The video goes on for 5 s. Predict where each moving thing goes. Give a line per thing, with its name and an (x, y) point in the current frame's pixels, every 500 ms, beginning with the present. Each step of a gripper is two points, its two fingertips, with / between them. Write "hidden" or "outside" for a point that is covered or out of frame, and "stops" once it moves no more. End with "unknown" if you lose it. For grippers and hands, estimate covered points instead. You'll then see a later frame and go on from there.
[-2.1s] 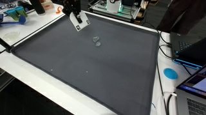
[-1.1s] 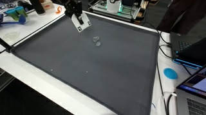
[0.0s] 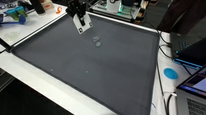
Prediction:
white plastic scraper: (83, 23) (86, 23) (88, 23) (91, 24) (94, 25) (95, 27) (95, 27) (92, 28) (93, 29) (94, 31) (94, 33)
gripper: (83, 26)/(84, 26) (85, 26)/(85, 26) (87, 26)/(88, 26) (91, 26)/(91, 26) (94, 27)/(95, 27) (95, 29)/(96, 29) (95, 29)/(96, 29) (92, 29)/(92, 29) (93, 29)/(94, 29) (94, 32)/(95, 32) (94, 34)/(95, 34)

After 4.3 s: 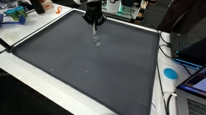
white plastic scraper: (94, 30) (93, 33) (94, 34) (94, 37) (93, 40) (93, 40) (93, 40) (93, 38) (93, 37) (93, 36) (94, 35)
gripper: (95, 30)/(95, 30) (94, 33)/(94, 34) (95, 34)/(95, 34) (94, 37)/(95, 37) (94, 39)/(94, 40) (93, 40)/(94, 40) (93, 40)/(94, 40) (93, 39)/(94, 39) (94, 38)/(94, 38) (94, 37)/(94, 37) (94, 36)/(94, 36)

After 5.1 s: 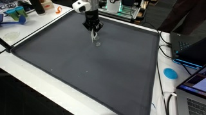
white plastic scraper: (94, 35) (93, 33) (92, 32) (93, 29) (94, 26) (95, 24) (95, 23) (99, 21) (104, 19) (106, 23) (107, 28)
gripper: (94, 36)/(94, 36) (93, 34)/(93, 34) (93, 32)/(93, 32) (94, 29)/(94, 29) (95, 26)/(96, 26) (95, 24)/(96, 24) (96, 24)/(96, 24) (98, 23)/(98, 24) (103, 21)/(104, 21) (105, 24)/(105, 24) (105, 28)/(106, 29)

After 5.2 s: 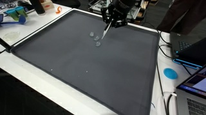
white plastic scraper: (107, 29) (107, 29) (106, 28) (104, 26) (102, 26) (100, 29) (96, 29) (89, 28) (84, 26) (83, 24) (84, 21)
gripper: (105, 30)/(106, 30) (105, 30)/(106, 30) (103, 29)/(103, 29) (103, 28)/(104, 29) (101, 27)/(102, 27) (101, 29)/(101, 29) (97, 28)/(98, 28) (90, 28)/(90, 29) (83, 28)/(84, 28) (83, 25)/(84, 25) (86, 24)/(86, 24)

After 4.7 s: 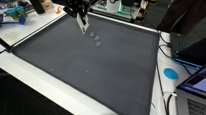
white plastic scraper: (83, 23) (86, 20) (86, 18) (88, 17) (91, 16) (93, 16) (96, 17) (101, 21) (102, 22) (102, 24) (102, 30)
gripper: (84, 25)/(84, 25) (87, 23)/(88, 23) (88, 21)/(88, 20) (90, 20)/(90, 19) (92, 19)/(93, 19) (95, 19)/(96, 19) (96, 20)/(97, 20) (100, 23)/(101, 23) (101, 24)/(102, 24) (102, 24)/(102, 24) (100, 29)/(100, 28)

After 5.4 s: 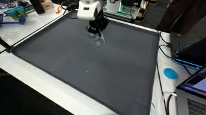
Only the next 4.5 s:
white plastic scraper: (102, 36) (101, 39) (101, 41) (100, 42) (101, 42) (102, 43) (102, 43) (101, 43) (97, 41) (93, 40)
small clear gel blob: (98, 44) (98, 44) (98, 44) (98, 44) (98, 44) (98, 44) (98, 44) (98, 44) (96, 44) (92, 42)
gripper: (100, 36)/(100, 35) (100, 39)/(101, 39) (98, 41)/(99, 41) (98, 42)/(98, 42) (98, 42)/(99, 42) (100, 43)/(100, 43) (100, 44)/(100, 43) (99, 43)/(99, 43) (96, 42)/(96, 42) (89, 40)/(90, 40)

